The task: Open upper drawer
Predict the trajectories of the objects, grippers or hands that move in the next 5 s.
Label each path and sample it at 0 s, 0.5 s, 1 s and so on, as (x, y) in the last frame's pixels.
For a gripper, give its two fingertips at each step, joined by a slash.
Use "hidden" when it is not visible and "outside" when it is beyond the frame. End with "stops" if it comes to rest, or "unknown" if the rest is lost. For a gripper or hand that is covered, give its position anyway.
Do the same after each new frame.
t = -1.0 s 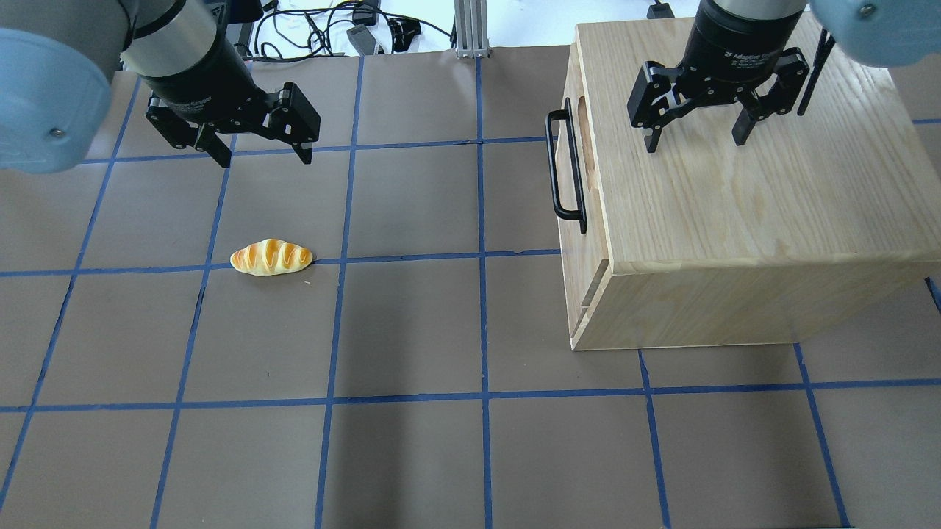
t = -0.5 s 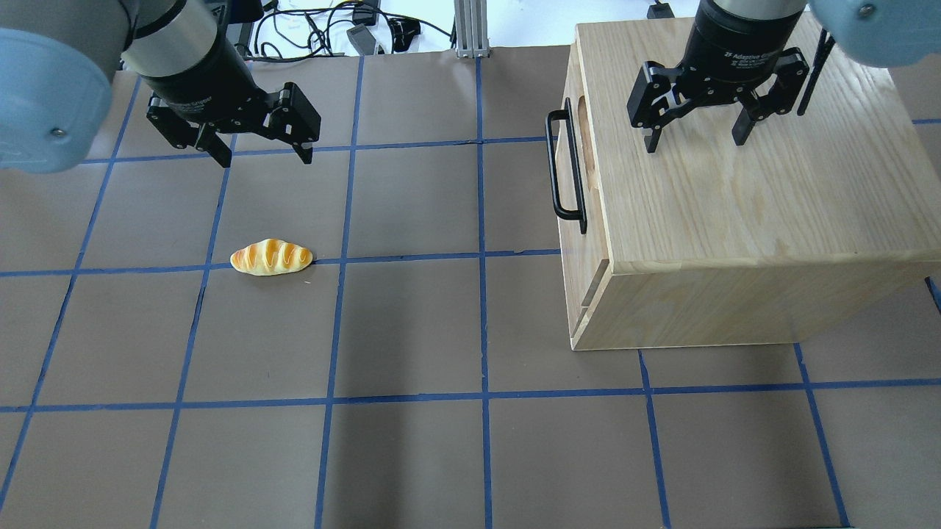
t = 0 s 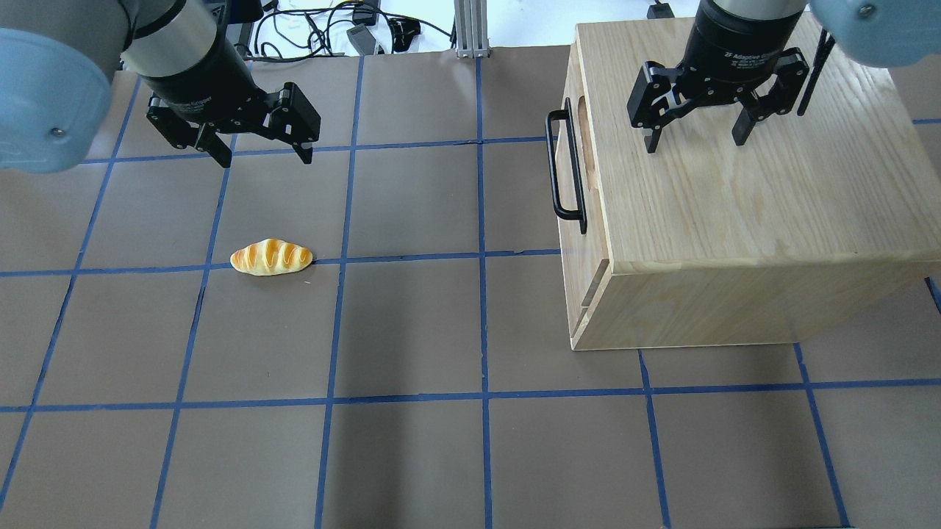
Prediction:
wooden upper drawer with black handle: (662, 175) (662, 175) (662, 175) (662, 175) (662, 175) (662, 175) (662, 175) (659, 175) (645, 175) (606, 176) (568, 178)
robot's left gripper: (232, 161)/(306, 157) (237, 164)/(310, 160) (290, 157)/(358, 139) (410, 159)/(473, 134) (463, 170)/(525, 143) (485, 179)/(544, 153) (501, 187)/(560, 161) (499, 188)/(558, 163) (479, 180)/(537, 159) (433, 174)/(490, 156) (407, 174)/(463, 155)

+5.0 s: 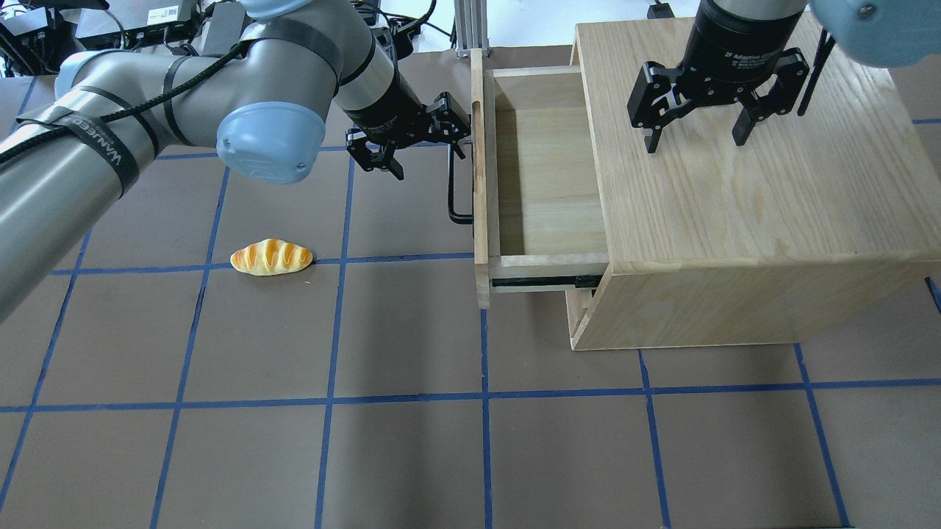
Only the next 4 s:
wooden upper drawer with black handle: (565, 178) (547, 178) (530, 179) stops
robot's left gripper: (404, 174)/(460, 154) (382, 171)/(438, 150) (348, 166)/(406, 144) (254, 164)/(324, 152) (182, 163)/(263, 165) (186, 150)/(265, 152) (193, 152)/(270, 154) stops

